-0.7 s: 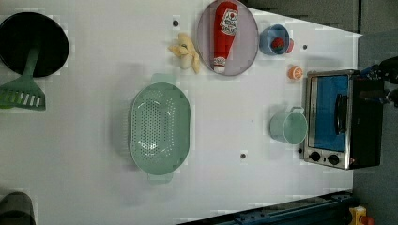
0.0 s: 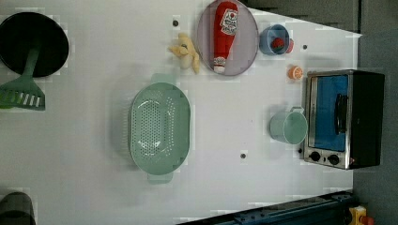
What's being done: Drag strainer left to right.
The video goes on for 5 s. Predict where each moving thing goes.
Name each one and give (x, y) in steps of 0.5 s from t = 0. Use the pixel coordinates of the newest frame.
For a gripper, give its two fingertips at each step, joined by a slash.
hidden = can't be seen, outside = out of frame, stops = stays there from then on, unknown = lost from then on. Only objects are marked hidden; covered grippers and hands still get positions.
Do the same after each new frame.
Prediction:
green oval strainer: (160, 129) (160, 129) (160, 129) (160, 129) (160, 129) (162, 128) (165, 127) (178, 122) (200, 127) (227, 125) (244, 123)
black robot gripper: outside outside (180, 128)/(194, 162) (175, 122)/(185, 155) (166, 112)/(171, 142) (167, 113)/(171, 142) (169, 113)/(172, 142) (184, 107)/(185, 136) (203, 113)/(204, 141) (228, 112)/(229, 138) (246, 109)/(248, 135)

